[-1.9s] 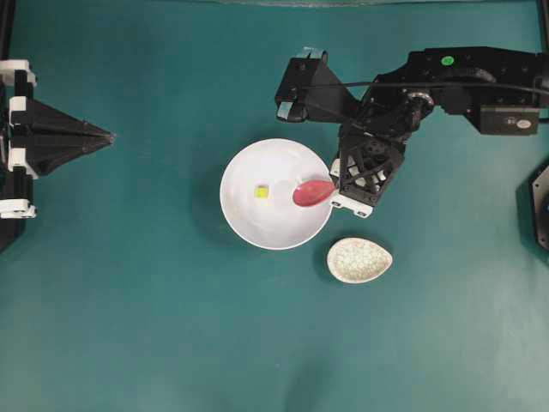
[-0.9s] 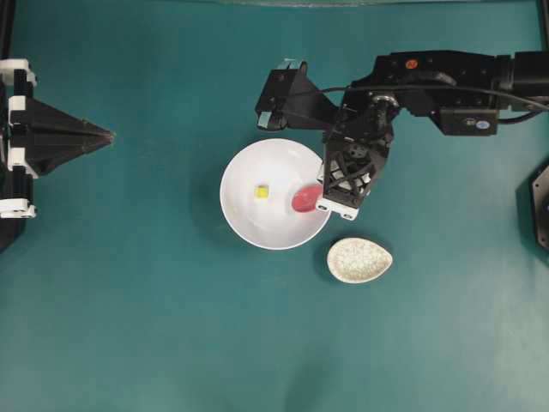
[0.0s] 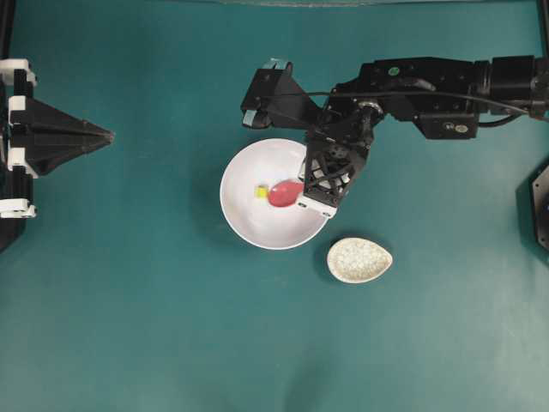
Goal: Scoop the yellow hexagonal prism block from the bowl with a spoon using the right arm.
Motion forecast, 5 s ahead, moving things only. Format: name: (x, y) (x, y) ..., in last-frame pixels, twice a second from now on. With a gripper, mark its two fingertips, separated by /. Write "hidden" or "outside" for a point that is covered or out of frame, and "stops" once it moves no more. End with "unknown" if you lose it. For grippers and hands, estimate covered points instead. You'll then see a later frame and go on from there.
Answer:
red spoon: (297, 188) (287, 186) (278, 184) (272, 185) (277, 188) (284, 190) (297, 182) (342, 199) (371, 237) (376, 251) (378, 255)
yellow hexagonal block: (262, 192) (251, 190) (240, 188) (241, 190) (257, 184) (276, 181) (278, 200) stops
robot's right gripper: (310, 194)/(319, 169) (301, 192)/(310, 167) (291, 189)/(300, 164) (283, 191)/(293, 166) (289, 189)/(296, 171) (298, 186)/(305, 170) (314, 174)/(321, 158) (381, 194)/(385, 176) (400, 239)/(401, 221) (404, 252)/(406, 235) (405, 253)/(407, 237)

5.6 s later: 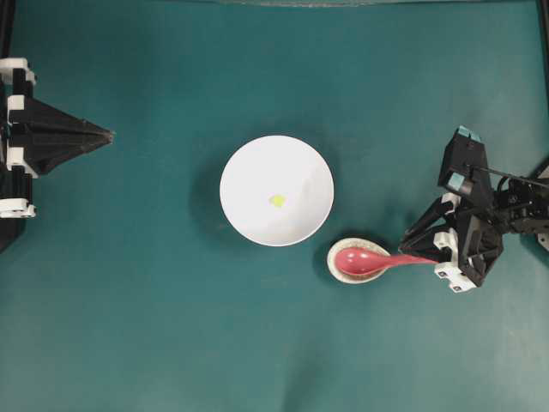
robot's right gripper: (403, 259)/(409, 232) (402, 263)/(405, 226) (402, 262)/(399, 220) (400, 275)/(400, 233) (404, 278)/(404, 237) (403, 276)/(403, 235) (402, 276)/(403, 236) (402, 275)/(404, 236) (401, 273)/(402, 241) (402, 275)/(404, 240) (412, 275)/(412, 237)

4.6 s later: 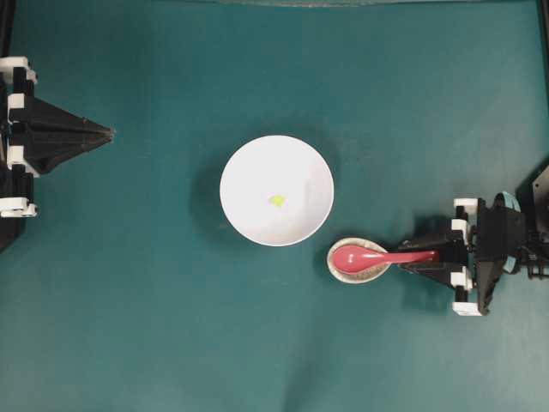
red spoon: (377, 258) (379, 259) (379, 259) (379, 259) (379, 259) (379, 259) (379, 259) (378, 258) (364, 232) (341, 197) (330, 183)
robot's right gripper: (406, 274)/(407, 237) (411, 278)/(411, 238) (409, 275)/(409, 234) (405, 278)/(405, 236) (404, 279)/(404, 237) (404, 278)/(404, 236) (403, 276)/(403, 236) (403, 274)/(402, 244) (397, 254)/(396, 223) (370, 205)/(372, 175) (347, 188)/(349, 160)

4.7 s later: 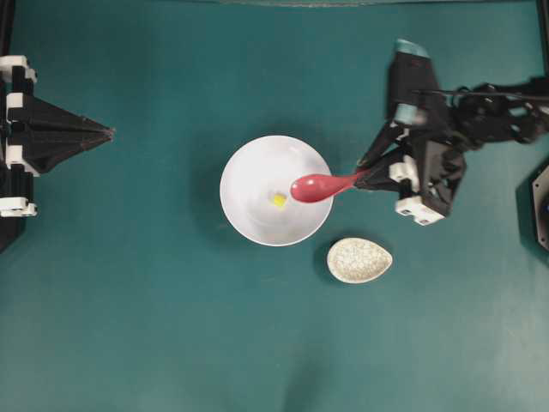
red spoon: (332, 183) (328, 183) (324, 188) (317, 192) (310, 192) (302, 193) (285, 188) (274, 185) (273, 178) (274, 173) (275, 173)
yellow hexagonal block: (279, 200) (279, 200) (279, 200) (279, 200) (274, 199) (267, 197) (250, 189) (239, 182) (235, 176) (237, 172) (241, 174)
robot's right gripper: (360, 192)/(361, 162) (348, 184)/(352, 156) (337, 193)/(342, 165) (331, 197)/(335, 170) (325, 198)/(330, 171) (313, 198)/(318, 171) (293, 191)/(299, 164) (283, 189)/(290, 163) (284, 184)/(290, 158) (286, 179)/(293, 152) (283, 179)/(290, 152)

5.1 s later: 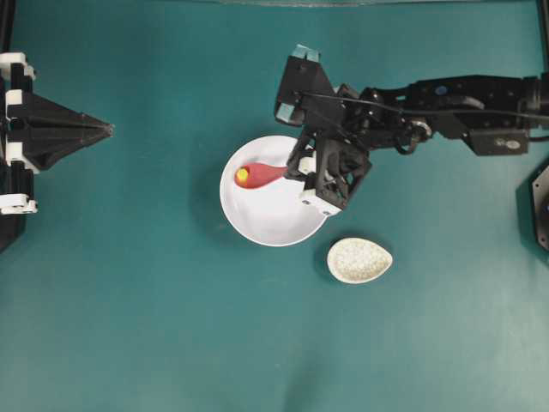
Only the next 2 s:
red spoon: (275, 173) (284, 178) (305, 167) stops
yellow hexagonal block: (242, 174) (253, 177) (276, 167) stops
robot's right gripper: (286, 181)/(293, 154) (304, 189)/(310, 160) (334, 183)/(338, 152) stops

